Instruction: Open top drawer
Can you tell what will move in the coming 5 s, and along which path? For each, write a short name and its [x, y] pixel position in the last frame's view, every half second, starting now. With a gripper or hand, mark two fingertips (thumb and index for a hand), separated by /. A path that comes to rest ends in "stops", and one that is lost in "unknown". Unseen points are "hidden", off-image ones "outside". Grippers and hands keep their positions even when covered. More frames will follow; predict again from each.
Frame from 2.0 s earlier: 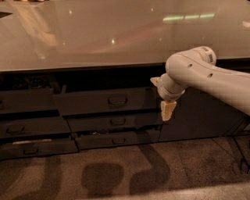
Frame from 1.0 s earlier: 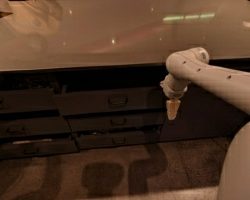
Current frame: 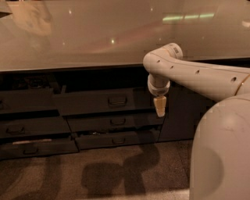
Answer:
robot gripper: [151, 82]/[161, 116] [151, 82]/[162, 116] [153, 82]/[165, 116] [154, 80]/[166, 114] [156, 82]/[167, 116] [156, 83]/[166, 115] [156, 85]/[162, 109] [156, 87]/[159, 101] [156, 87]/[158, 98] [156, 88]/[158, 97] [157, 89]/[159, 98]

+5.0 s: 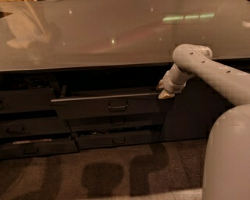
green chip bag: [105, 70] [105, 71] [105, 71] [105, 72] [105, 72] [105, 73] [105, 73] [105, 74] [105, 75] stops
robot gripper: [157, 89]/[159, 98] [157, 90]/[159, 99] [158, 90]/[160, 100] [158, 91]/[160, 100] [158, 92]/[160, 101] [158, 93]/[161, 102] [158, 94]/[161, 103] [158, 95]/[161, 104] [159, 96]/[162, 105] stops

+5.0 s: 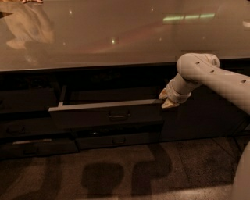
robot gripper: [159, 98]/[162, 107] [159, 100]/[163, 109] [160, 101]/[164, 110] [160, 102]/[164, 112] [161, 103]/[164, 109] [162, 102]/[164, 105] [163, 98]/[165, 102] [164, 95]/[166, 98] [163, 94]/[165, 97] [162, 93]/[164, 96] [161, 92]/[163, 95]
human hand: [23, 2]/[41, 2] [22, 2]/[40, 2] [21, 2]/[41, 2] [17, 3]/[39, 2] outside outside outside outside outside outside outside

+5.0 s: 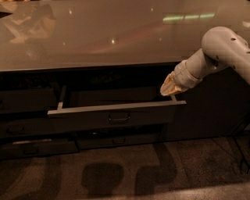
robot gripper: [161, 92]/[163, 95] [164, 88]/[166, 90] [168, 85]/[170, 87] [168, 89]/[170, 92] [168, 98]/[170, 101] [168, 106]/[170, 109] [167, 105]/[169, 108] [165, 99]/[167, 102] [163, 93]/[165, 96] [164, 90]/[166, 93] [165, 92]/[167, 95]

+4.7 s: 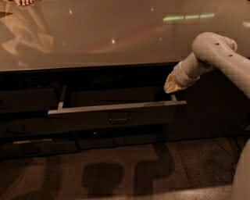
dark grey drawer with metal handle: [116, 106] [116, 106] [116, 106] [116, 106] [116, 106] [116, 106] [116, 106] [116, 107] [117, 108] [118, 116] [118, 118]
green chip bag: [105, 78] [105, 78] [105, 78] [105, 78] [105, 78] [105, 78] [105, 78] [105, 79] [105, 80] [105, 89] [105, 92]
robot gripper: [164, 90]/[166, 93] [165, 92]/[167, 96] [165, 94]/[167, 97] [165, 95]/[167, 98] [165, 96]/[167, 99] [165, 96]/[167, 99] [165, 96]/[167, 99] [165, 97]/[167, 100] [164, 100]/[167, 105] [160, 91]/[174, 117] [161, 87]/[179, 121]
human hand: [15, 2]/[20, 5] [12, 3]/[19, 6] [9, 4]/[19, 7] [7, 4]/[20, 7] [7, 4]/[20, 7] [7, 4]/[20, 7] [10, 3]/[19, 7] [13, 3]/[19, 6] outside outside outside

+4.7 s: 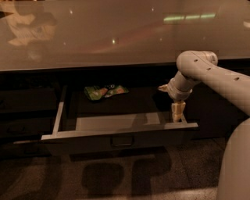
robot gripper: [159, 88]/[176, 121] [163, 86]/[180, 121] [167, 84]/[184, 121] [171, 81]/[188, 121] [171, 80]/[187, 121] [172, 78]/[187, 118] [173, 76]/[187, 114] [168, 80]/[184, 118] [163, 85]/[180, 121] [160, 89]/[177, 123] [162, 92]/[178, 125]

